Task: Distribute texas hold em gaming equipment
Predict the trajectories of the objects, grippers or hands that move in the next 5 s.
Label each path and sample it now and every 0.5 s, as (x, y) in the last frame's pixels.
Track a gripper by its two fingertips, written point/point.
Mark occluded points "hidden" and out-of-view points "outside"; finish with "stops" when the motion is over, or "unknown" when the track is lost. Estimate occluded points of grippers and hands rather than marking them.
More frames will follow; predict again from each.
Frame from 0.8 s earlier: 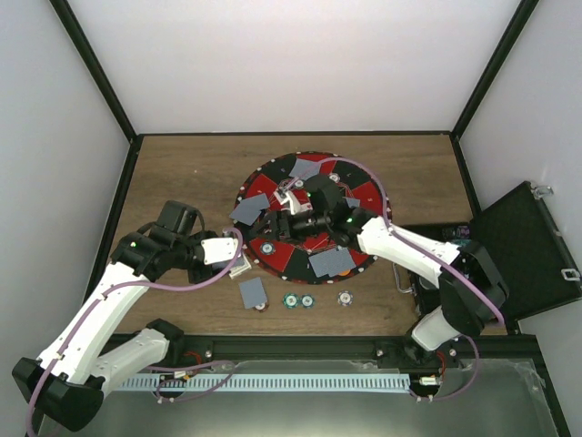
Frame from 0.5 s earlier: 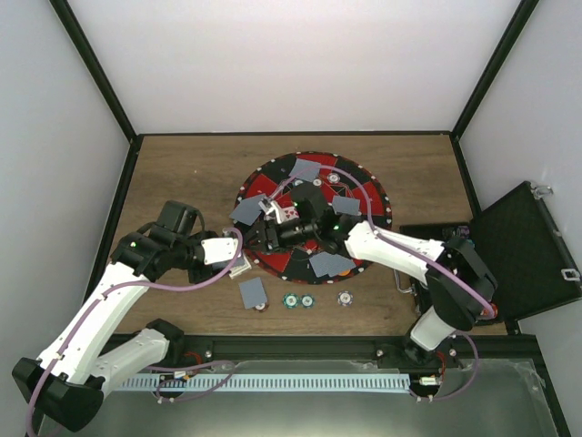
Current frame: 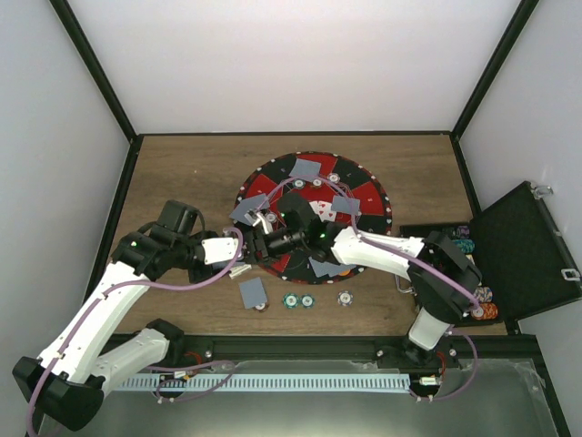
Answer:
blue-backed playing card: (230, 258) (231, 257) (243, 254) (254, 249) (278, 237) (321, 218) (344, 212) stops
deck of blue-backed cards: (230, 259) (230, 259) (230, 259) (230, 259) (230, 259) (230, 259) (230, 262) (229, 273) (215, 273) (209, 274) (206, 275)
robot's left gripper: (226, 248)/(229, 272) (225, 249)/(229, 272) (225, 250)/(228, 273) (225, 249)/(228, 271) (226, 248)/(229, 270) (226, 248)/(229, 270) (226, 253)/(229, 275) (224, 267)/(227, 287) (204, 274)/(210, 292) (200, 260)/(212, 289) (200, 210)/(223, 234)
robot's right gripper: (227, 259)/(238, 261) (225, 258)/(233, 261) (241, 254)/(247, 257) (250, 249)/(250, 250) (274, 244)/(274, 244) (335, 210)/(335, 210) (346, 216)/(347, 217) (348, 208)/(365, 217) (348, 190)/(371, 200) (349, 203)/(376, 215) (371, 197)/(402, 209)

